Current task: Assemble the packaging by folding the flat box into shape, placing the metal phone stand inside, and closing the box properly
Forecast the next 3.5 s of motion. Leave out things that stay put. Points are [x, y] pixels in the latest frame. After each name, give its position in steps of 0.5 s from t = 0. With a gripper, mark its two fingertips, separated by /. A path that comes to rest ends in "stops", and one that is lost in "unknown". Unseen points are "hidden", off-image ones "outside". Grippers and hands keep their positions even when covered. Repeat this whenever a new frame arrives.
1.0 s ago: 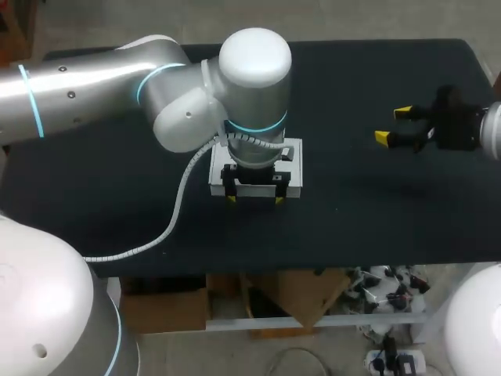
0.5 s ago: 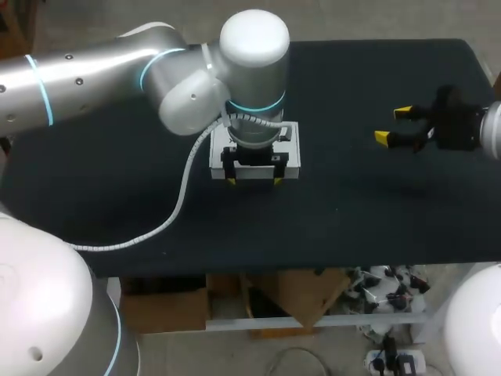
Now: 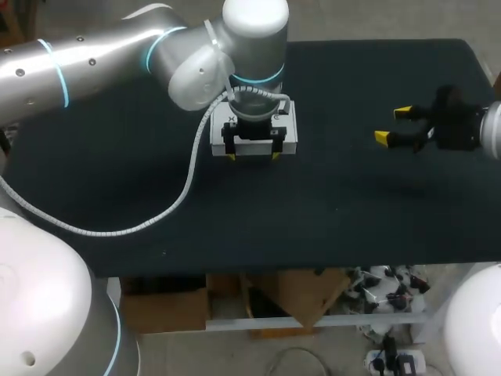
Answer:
white cardboard box: [254, 128] [249, 103] [247, 82] stops
left gripper: [233, 161]/[273, 160] [230, 134]/[268, 132] [229, 111]/[265, 109] [233, 107]/[268, 107] [217, 115]/[254, 120] [212, 116]/[245, 126] [215, 107]/[241, 125] [216, 102]/[239, 125]

